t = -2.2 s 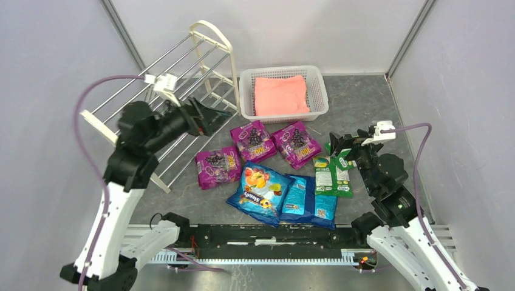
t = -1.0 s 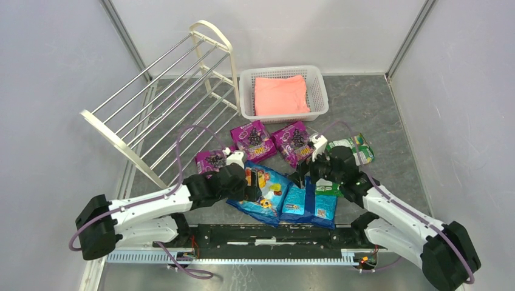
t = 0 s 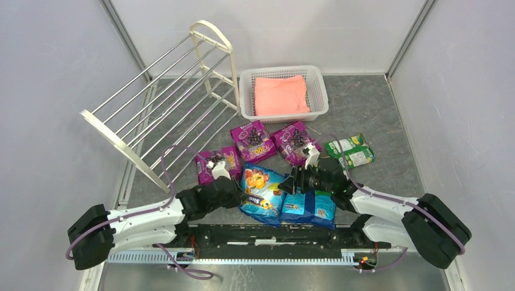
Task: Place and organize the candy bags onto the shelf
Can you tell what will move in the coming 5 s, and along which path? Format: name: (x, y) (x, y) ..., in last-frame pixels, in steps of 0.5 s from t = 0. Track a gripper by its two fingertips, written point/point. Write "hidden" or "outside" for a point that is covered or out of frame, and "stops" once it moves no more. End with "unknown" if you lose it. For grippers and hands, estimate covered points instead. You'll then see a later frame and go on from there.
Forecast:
blue candy bag with fruit print: (262, 193) (261, 191) (263, 187) (264, 182) (264, 181) (267, 180) stops
robot's left gripper: (245, 197)/(247, 196) (244, 196)/(244, 196) (251, 185)/(251, 185) (255, 181)/(255, 181) (255, 181)/(255, 181) (248, 179)/(262, 173) (239, 185)/(256, 176) (253, 186)/(264, 171) (253, 195)/(264, 179) (262, 196)/(270, 179) (269, 189)/(273, 179)
robot's right gripper: (278, 187)/(287, 183) (267, 175)/(279, 169) (274, 193)/(284, 172) (263, 211)/(269, 189) (260, 203)/(269, 187) (264, 197)/(264, 197) (277, 190)/(277, 190) stops

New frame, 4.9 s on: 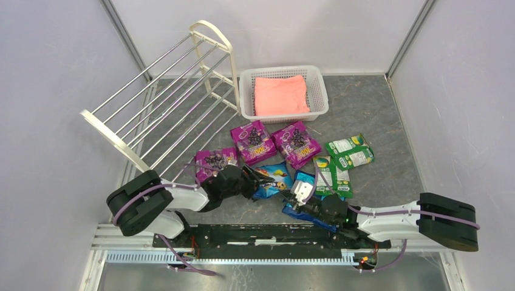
blue candy bag with fruit print: (271, 180) (266, 182) (265, 167) (269, 133) (236, 75) (196, 44) (195, 42) (198, 44) (198, 49) (196, 53) (194, 55)
robot's left gripper: (269, 190)/(273, 179) (263, 186)/(266, 180) (263, 173)/(269, 167) (272, 130)/(279, 127) (219, 59)/(223, 51) (184, 41)/(184, 31) (188, 40)/(187, 31) (194, 45)/(193, 35) (194, 54)/(194, 36) (188, 61)/(194, 37) (173, 65)/(190, 48)
robot's right gripper: (276, 192)/(276, 192) (273, 193)/(283, 177) (289, 173)/(309, 157) (306, 161)/(330, 148) (322, 152)/(347, 142) (314, 153)/(339, 141) (312, 151)/(338, 139) (312, 150)/(338, 138) (315, 150)/(342, 138) stops

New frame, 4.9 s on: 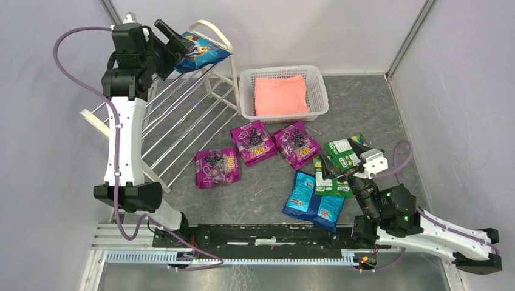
blue candy bag with dark stripe: (313, 201) (313, 201) (313, 201) (313, 201) (313, 201) (316, 201) (311, 199) (285, 191) (274, 185) stops
robot's left gripper: (177, 63)/(192, 44) (165, 64)/(178, 52) (241, 80)/(262, 77) (252, 168)/(270, 169) (272, 191)/(286, 186) (298, 199)/(309, 196) (303, 197)/(305, 196) (275, 189)/(277, 188) (261, 181)/(263, 180) stops
robot's right gripper: (317, 150)/(344, 138) (314, 151)/(341, 139) (306, 155)/(331, 141) (303, 168)/(326, 155) (303, 173)/(325, 159) (311, 167)/(334, 155) (310, 168)/(333, 155) (291, 183)/(308, 164) (270, 207)/(279, 184) (266, 202)/(276, 182) (272, 195)/(273, 193)

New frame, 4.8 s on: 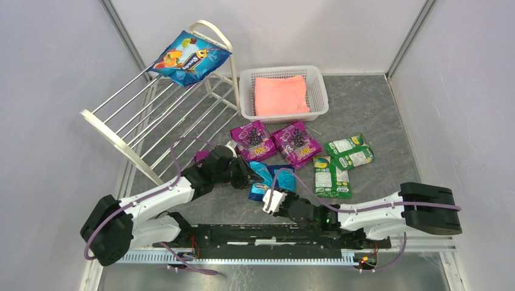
blue candy bag with dark stripe: (272, 183) (273, 185) (274, 186) (276, 185) (274, 185) (256, 129) (198, 52) (146, 60) (141, 75) (144, 87) (143, 92)
robot's left gripper: (260, 181)/(262, 179) (249, 193)/(263, 181) (267, 193)/(279, 184) (273, 187)/(277, 184) (272, 183)/(277, 179) (256, 132)/(262, 129) (195, 52)/(200, 47) (142, 62)/(142, 55) (140, 72)/(140, 65) (142, 85)/(142, 77) (137, 93)/(140, 75)
robot's right gripper: (270, 197)/(274, 189) (273, 195)/(274, 193) (275, 195)/(275, 193) (275, 198)/(281, 188) (282, 183)/(299, 161) (303, 169)/(325, 150) (310, 164)/(333, 148) (300, 166)/(323, 148) (292, 170)/(313, 150) stops

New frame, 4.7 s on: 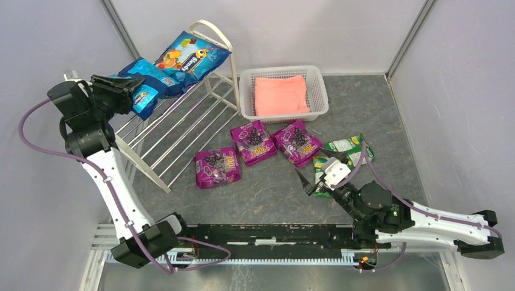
blue candy bag with dark stripe: (144, 88) (142, 93) (139, 98) stops
purple grape candy bag: (298, 143) (298, 143) (298, 143) (298, 143) (298, 143) (298, 143) (298, 143) (297, 143) (296, 142) (294, 144) (297, 154)
robot's left gripper: (143, 87)/(143, 79) (130, 95)/(138, 74) (105, 97)/(122, 74) (90, 74)/(112, 54) (205, 76)/(223, 76) (222, 128)/(237, 139) (227, 146)/(241, 161) (227, 150)/(242, 165) (224, 137)/(243, 149) (216, 131)/(238, 136) (211, 120)/(234, 121)
robot's right gripper: (294, 169)/(315, 149) (294, 169)/(315, 148) (293, 169)/(314, 148) (291, 169)/(311, 149) (276, 174)/(295, 154) (291, 152)/(312, 146) (305, 151)/(320, 160) (300, 145)/(311, 155) (301, 146)/(306, 152) (300, 149)/(301, 150) (304, 160)/(305, 161)

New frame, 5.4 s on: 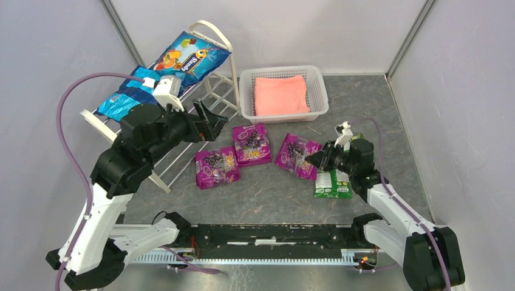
purple grape candy bag: (299, 156) (276, 143) (254, 130) (231, 112) (211, 89) (209, 83) stops
robot's left gripper: (202, 117)/(226, 118) (187, 119)/(212, 121) (185, 119)/(211, 123) (177, 118)/(202, 123) (174, 117)/(198, 125) (175, 125)/(198, 135) (175, 126)/(198, 136) (177, 127)/(200, 138) (178, 129)/(201, 139) (178, 130)/(200, 139) (227, 145)/(245, 153)
robot's right gripper: (306, 158)/(307, 158) (300, 154)/(300, 154) (280, 141)/(280, 142) (242, 102)/(242, 103) (217, 83)/(217, 83) (214, 76)/(214, 76) (214, 77)/(214, 77) (214, 80)/(214, 80) (214, 76)/(216, 85) (228, 95)/(239, 105) (272, 176)/(286, 169)

